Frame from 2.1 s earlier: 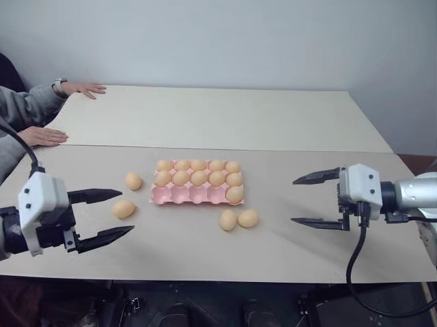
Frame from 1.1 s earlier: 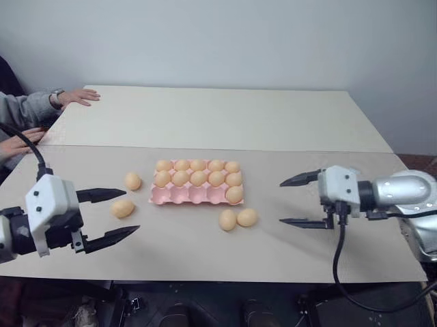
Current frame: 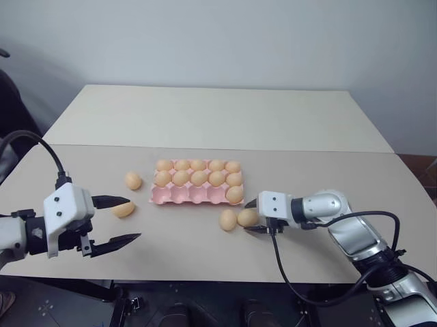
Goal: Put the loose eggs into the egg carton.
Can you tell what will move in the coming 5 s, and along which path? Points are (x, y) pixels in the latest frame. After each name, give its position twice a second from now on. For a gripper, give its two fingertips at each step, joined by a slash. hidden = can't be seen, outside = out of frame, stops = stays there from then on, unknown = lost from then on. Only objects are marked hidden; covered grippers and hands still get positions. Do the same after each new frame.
brown egg: (248, 218) (253, 212) (229, 185) (210, 190) stops
brown egg: (228, 220) (229, 220) (225, 220) (225, 220) (225, 220) (225, 220) (225, 220) (225, 220) (227, 220) (229, 221) (209, 195)
left gripper: (130, 201)/(141, 234) (129, 200)/(140, 233) (129, 197)/(140, 230) (129, 200)/(140, 232) (131, 193)/(143, 225) (134, 196)/(145, 229) (135, 200)/(145, 233) (135, 205)/(144, 239) (133, 207)/(143, 240) (131, 208)/(142, 241) (123, 211)/(136, 243)
right gripper: (244, 207)/(243, 228) (249, 202)/(248, 218) (226, 176)/(225, 194) (206, 176)/(208, 198) (214, 173)/(218, 206) (259, 200)/(260, 234) (261, 202)/(260, 236) (235, 202)/(231, 233) (228, 205)/(223, 232) (226, 209)/(222, 232) (207, 184)/(203, 207)

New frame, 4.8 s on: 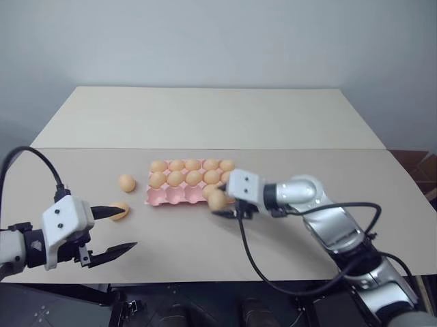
brown egg: (217, 200) (196, 188) (191, 189) (195, 192) (195, 192) (195, 192) (195, 192) (195, 192) (196, 192) stops
brown egg: (117, 211) (118, 210) (118, 210) (119, 209) (120, 209) (120, 209) (119, 207) (118, 206) (132, 201) (159, 188) (176, 191)
left gripper: (126, 211)/(137, 243) (119, 211)/(133, 243) (117, 211)/(131, 243) (115, 209)/(129, 241) (101, 204)/(120, 232) (97, 197)/(118, 218) (108, 197)/(125, 213) (119, 196)/(132, 207) (138, 192)/(148, 202) (169, 180)/(175, 192) (181, 173)/(187, 193)
right gripper: (216, 189)/(211, 212) (193, 176)/(191, 200) (185, 171)/(184, 200) (221, 184)/(220, 217) (252, 195)/(252, 228) (258, 195)/(256, 228) (256, 190)/(252, 223) (255, 186)/(247, 217) (254, 184)/(245, 216) stops

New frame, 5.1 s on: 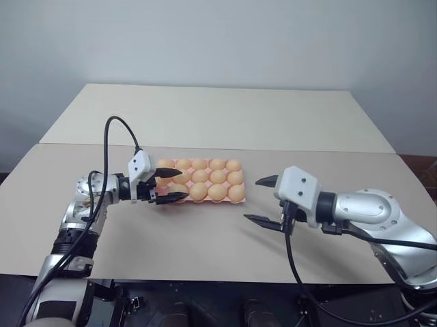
brown egg: hidden (128, 182) (134, 180) (136, 179) (134, 180) (134, 179) (124, 181) (144, 185) (154, 188) (158, 191) (163, 194)
left gripper: (183, 172)/(189, 194) (147, 184)/(154, 207) (87, 191)/(107, 212) (101, 167)/(127, 185) (129, 161)/(151, 174) (135, 172)/(152, 181) (124, 172)/(141, 181) (155, 176)/(163, 190) (147, 179)/(156, 198) (131, 183)/(141, 208) (114, 186)/(126, 217)
right gripper: (255, 183)/(243, 215) (255, 185)/(244, 217) (253, 192)/(246, 226) (254, 190)/(246, 223) (257, 192)/(247, 224) (257, 192)/(247, 224) (257, 193)/(247, 225) (254, 189)/(244, 221) (258, 190)/(248, 224) (263, 193)/(254, 226) (269, 195)/(260, 229)

